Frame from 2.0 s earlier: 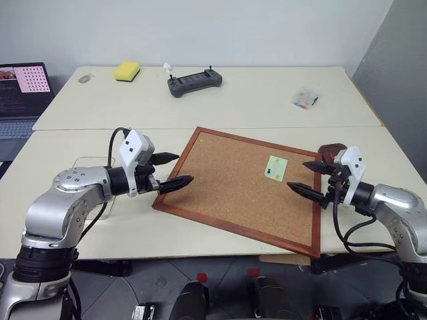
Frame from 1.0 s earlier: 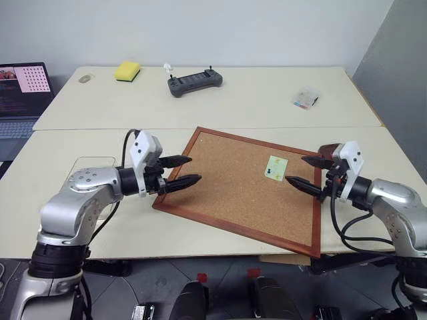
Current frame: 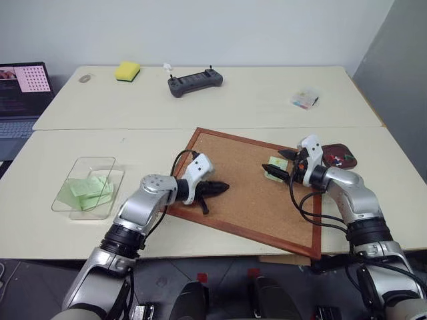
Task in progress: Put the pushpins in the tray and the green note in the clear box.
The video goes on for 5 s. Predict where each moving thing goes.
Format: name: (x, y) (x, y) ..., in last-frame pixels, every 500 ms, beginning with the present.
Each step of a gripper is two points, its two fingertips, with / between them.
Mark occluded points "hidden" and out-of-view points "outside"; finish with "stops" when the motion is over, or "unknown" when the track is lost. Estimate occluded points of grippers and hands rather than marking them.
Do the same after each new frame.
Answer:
yellow pushpin: (277, 161) (277, 161) (276, 161) hidden hidden hidden hidden hidden (329, 154) (329, 154) hidden
right gripper: (262, 165)/(278, 151) (265, 162)/(275, 153) (270, 160)/(273, 157) (286, 157)/(288, 156) (309, 154)/(310, 152) (326, 153)/(328, 150) (320, 151)/(326, 139) (274, 185)/(285, 169) (266, 181)/(276, 170) (273, 175)/(274, 173) (276, 171)/(277, 169)

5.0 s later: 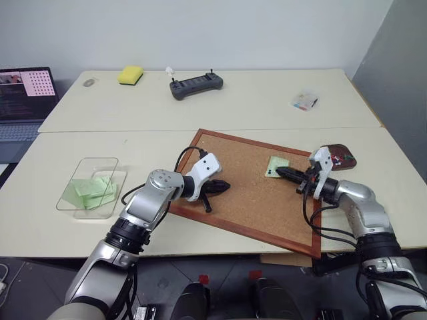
green paper note: (278, 167) (278, 169) (278, 169) (278, 169) (278, 169) (278, 169) (278, 169) (280, 174) (276, 165) (272, 154) (263, 149)
yellow pushpin: (280, 173) (310, 141) hidden hidden hidden (342, 149) stops
blue pushpin: (270, 171) (270, 171) (270, 171) (271, 171) (271, 171) (272, 171) (271, 171) (270, 171) (266, 162) (261, 149) (252, 145)
left gripper: (231, 186)/(230, 185) (232, 185)/(230, 184) (232, 185)/(230, 184) (232, 185)/(230, 184) (232, 185)/(231, 184) (232, 185)/(231, 184) (232, 185)/(230, 184) (232, 185)/(230, 184) (237, 179)/(233, 177) (245, 172)/(237, 168) (259, 164)/(255, 162)
right gripper: (276, 171)/(277, 169) (306, 139)/(307, 137) (337, 151)/(338, 149) (322, 151)/(332, 145) (305, 149)/(324, 140) (262, 177)/(276, 161) (261, 175)/(270, 164) (266, 171)/(268, 169) (262, 160)/(264, 158) (258, 148)/(259, 146) (249, 143)/(250, 141)

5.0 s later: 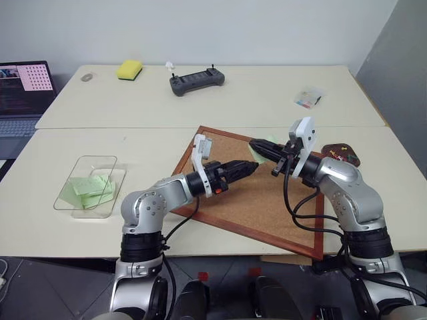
green paper note: (263, 149) (259, 147) (257, 144) (254, 145) (258, 152) (291, 163) (285, 173) (284, 171) (249, 154) (205, 131) (132, 125)
blue pushpin: (252, 145) (248, 146) (246, 144) (248, 140) (254, 130) hidden hidden hidden hidden hidden hidden
left gripper: (259, 164)/(255, 162) (260, 159)/(257, 158) (257, 159)/(255, 157) (250, 156)/(248, 155) (253, 159)/(252, 157) (277, 163)/(276, 160) (273, 173)/(272, 171) (272, 171)/(271, 169) (238, 157)/(237, 155) (196, 138)/(194, 136) (127, 136)/(124, 135)
right gripper: (249, 143)/(250, 141) (245, 144)/(246, 142) (242, 142)/(244, 140) (244, 138)/(246, 136) (267, 130)/(268, 128) (347, 139)/(348, 137) (340, 149)/(342, 147) (332, 152)/(336, 141) (304, 151)/(312, 135) (274, 150)/(285, 129) (235, 157)/(244, 129)

